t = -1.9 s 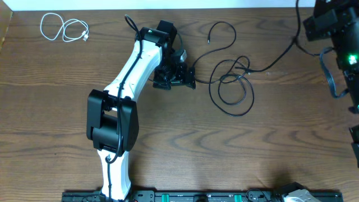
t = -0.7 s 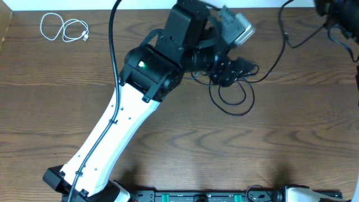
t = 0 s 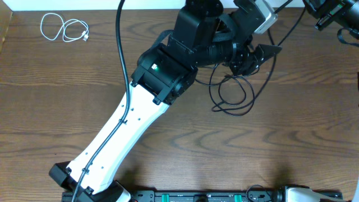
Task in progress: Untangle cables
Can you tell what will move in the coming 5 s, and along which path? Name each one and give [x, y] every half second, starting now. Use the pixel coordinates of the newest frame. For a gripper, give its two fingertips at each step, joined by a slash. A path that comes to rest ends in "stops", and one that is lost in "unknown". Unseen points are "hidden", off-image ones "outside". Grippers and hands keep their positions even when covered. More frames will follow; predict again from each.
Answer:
short black cable: [269, 60] [268, 60] [267, 59] [261, 54] [221, 51] [203, 43] [198, 40] [183, 41] [153, 41] [127, 38] [132, 33]
robot's left gripper: [266, 28]/[280, 49] [269, 29]/[281, 47] [273, 29]/[280, 40] [264, 32]/[265, 33] [223, 24]/[224, 25] [196, 10]/[197, 11] outside outside outside outside outside
robot's right gripper: outside outside outside outside outside/[293, 2] [285, 9]/[294, 25] [288, 23]/[302, 39] [288, 29]/[305, 46] [286, 34]/[305, 50] stops

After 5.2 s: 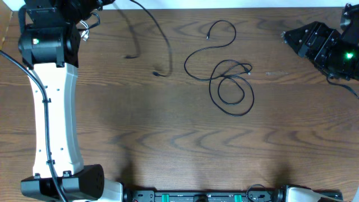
short black cable: [142, 31] [127, 37] [96, 60] [76, 70] [73, 73] [73, 75] [73, 75] [73, 75] [73, 75] [78, 75] [79, 71]
robot's left gripper: outside [92, 0]/outside [50, 32]/[51, 31] [24, 53]/[24, 53] [12, 71]/[19, 60] [47, 75]/[56, 62] [70, 97]/[84, 87] [84, 99]/[98, 93] [91, 101]/[95, 99] [106, 97]/[107, 97] [104, 74]/[105, 73]
robot's right gripper: [286, 35]/[305, 51] [285, 35]/[305, 51] [286, 35]/[306, 51] [290, 36]/[311, 53] [290, 36]/[311, 53] [289, 39]/[311, 56] stops

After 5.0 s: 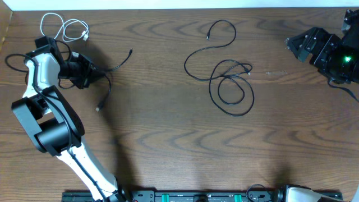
short black cable: [79, 71] [80, 67] [81, 65] [80, 65] [79, 66] [77, 67] [76, 68] [68, 71] [67, 71] [67, 71] [63, 68]
robot's left gripper: [104, 74]/[105, 73] [98, 57]/[99, 47] [86, 68]/[91, 60] [54, 65]/[60, 61] [25, 73]/[25, 73] [39, 79]/[40, 79] [30, 86]/[31, 86] outside [6, 92]/[22, 83] [19, 91]/[23, 89] [11, 82]/[12, 81]
robot's right gripper: [290, 41]/[313, 57] [290, 41]/[313, 57] [290, 41]/[313, 57] [289, 41]/[312, 57] [275, 42]/[298, 57] [274, 44]/[297, 59] [274, 46]/[296, 61] stops

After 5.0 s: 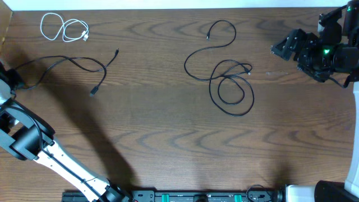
robot's left gripper: [11, 82]/[12, 81] outside/[16, 69] [21, 42]/[22, 41] [81, 42]/[82, 42] [82, 50]/[83, 50] [83, 49]/[84, 49] [85, 53]/[86, 52] [84, 63]/[85, 63] [75, 57]/[76, 57] [81, 94]/[82, 93] [92, 98]/[93, 98]
robot's right gripper: [273, 48]/[297, 64] [273, 47]/[297, 64] [274, 48]/[296, 63] [273, 44]/[296, 57] [272, 43]/[297, 56] [272, 44]/[296, 56] [272, 44]/[296, 56] [272, 44]/[297, 57] [272, 45]/[296, 58] stops

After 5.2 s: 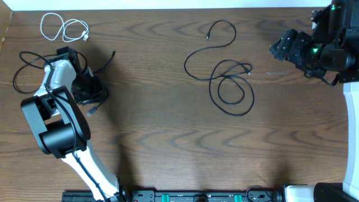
robot's left gripper: [101, 99]/[102, 99] [113, 82]/[114, 82] [73, 110]/[74, 109] [78, 118]/[79, 117] [87, 111]/[87, 111] [101, 105]/[102, 104] [113, 97]/[113, 96] [120, 73]/[120, 72] [100, 59]/[109, 49] [95, 67]/[115, 57] [117, 60]/[144, 53]
robot's right gripper: [272, 48]/[296, 60] [272, 48]/[296, 60] [272, 48]/[296, 60] [272, 48]/[296, 60] [272, 48]/[296, 60] [272, 48]/[296, 60] [272, 48]/[296, 61] [272, 48]/[296, 61] [272, 47]/[296, 60] [270, 44]/[302, 58] [252, 55]/[280, 68]

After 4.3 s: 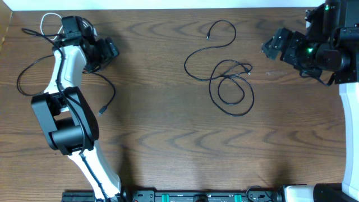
long black cable: [224, 74] [224, 74] [224, 74] [224, 74] [224, 73] [223, 72] [230, 70] [226, 78] [250, 90] [243, 79] [245, 70]
robot's left gripper: [99, 63]/[118, 52] [99, 47]/[126, 39] [135, 79]/[162, 74] [129, 80]/[157, 74] [129, 79]/[157, 73] [133, 79]/[160, 72] [154, 79]/[179, 72] [158, 80]/[183, 74] stops
robot's right gripper: [264, 46]/[294, 59] [269, 44]/[300, 58] [240, 63]/[268, 74] [229, 67]/[253, 77] [231, 75]/[237, 79] [225, 60]/[225, 60] [222, 40]/[222, 40] [252, 2]/[252, 2] outside outside [261, 5]/[261, 5]

